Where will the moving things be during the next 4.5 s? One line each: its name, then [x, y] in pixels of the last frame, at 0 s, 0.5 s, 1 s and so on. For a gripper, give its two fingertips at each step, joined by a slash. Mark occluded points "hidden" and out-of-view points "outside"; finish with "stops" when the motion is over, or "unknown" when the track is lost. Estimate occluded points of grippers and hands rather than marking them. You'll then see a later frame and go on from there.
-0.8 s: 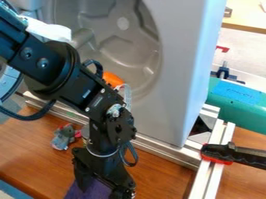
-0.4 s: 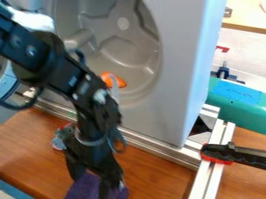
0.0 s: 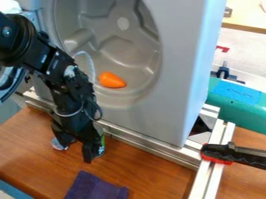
green tin can: [94, 141] [94, 141] [94, 141] [96, 140] [115, 149] [131, 162] [145, 171] [151, 174] [150, 174] [149, 174]
black robot gripper: [65, 147]/[88, 162] [68, 128]/[89, 140] [69, 125]/[89, 135] [79, 125]/[99, 132] [102, 141]/[124, 147] [118, 157]/[142, 162] [133, 164]/[156, 167] [134, 165]/[157, 168] [107, 151]/[131, 157] [86, 139]/[110, 149]

